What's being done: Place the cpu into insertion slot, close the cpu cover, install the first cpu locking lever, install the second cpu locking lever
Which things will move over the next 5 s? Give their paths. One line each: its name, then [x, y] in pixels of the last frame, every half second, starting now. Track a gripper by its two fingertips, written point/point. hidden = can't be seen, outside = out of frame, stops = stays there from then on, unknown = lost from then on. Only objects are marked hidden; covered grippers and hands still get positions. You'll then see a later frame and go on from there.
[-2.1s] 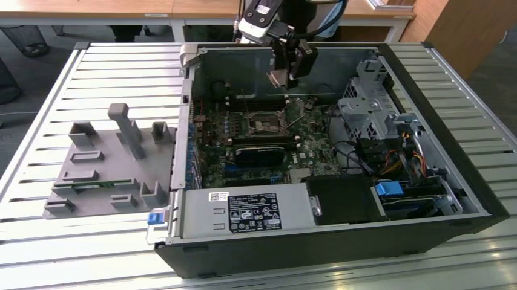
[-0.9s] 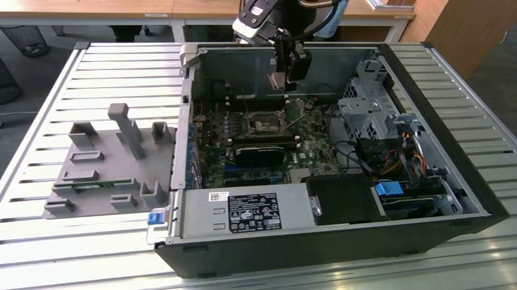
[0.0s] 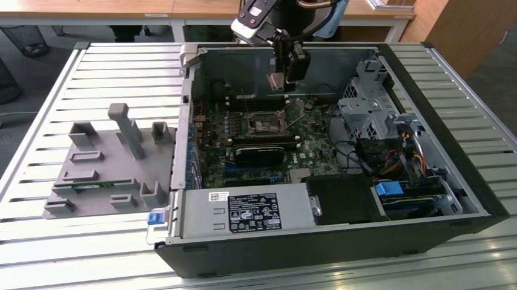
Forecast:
gripper: [291, 104]/[283, 88] [289, 105]/[281, 89] [288, 106]/[281, 89] [287, 106]/[281, 90] [287, 107]/[281, 90] [287, 107]/[281, 91] [287, 108]/[281, 91] [286, 109]/[281, 92] stops

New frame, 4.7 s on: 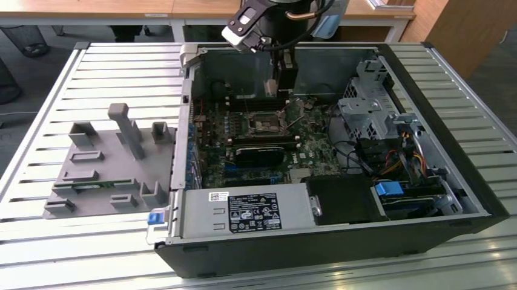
square silver CPU: [275, 87] [275, 89] [275, 91] [275, 93] [274, 95] [274, 97] [273, 99] [273, 102] [272, 104] [271, 106] [271, 109]
gripper: [285, 112]/[281, 95] [285, 113]/[280, 97] [284, 115]/[281, 98] [284, 117]/[280, 100] [284, 118]/[279, 102] [283, 121]/[279, 104] [283, 123]/[278, 107] [282, 125]/[277, 109] [282, 128]/[277, 112] [282, 130]/[277, 114] [281, 132]/[276, 116]

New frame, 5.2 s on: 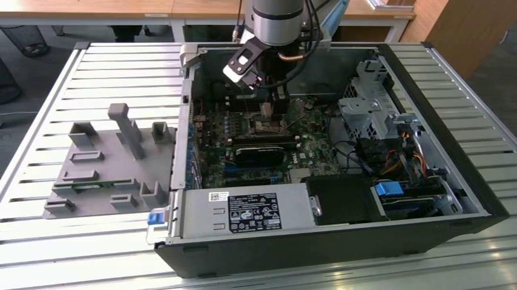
square silver CPU: [271, 110] [270, 111] [269, 112] [269, 114] [268, 115] [268, 116] [267, 117] stops
gripper: [280, 133]/[276, 117] [279, 134]/[275, 118] [278, 134]/[274, 119] [278, 135]/[273, 120] [276, 136]/[272, 121] [275, 137]/[271, 122] [274, 139]/[271, 124] stops

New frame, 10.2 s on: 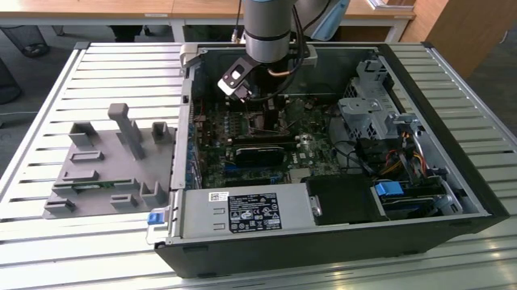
gripper: [273, 140]/[269, 123] [273, 136]/[269, 123] [272, 133]/[270, 125] [271, 129]/[271, 127] [271, 127]/[271, 127] [271, 127]/[271, 126] [271, 125]/[271, 125] [271, 123]/[271, 123] [271, 121]/[271, 121] [271, 119]/[271, 119] [271, 116]/[271, 115]

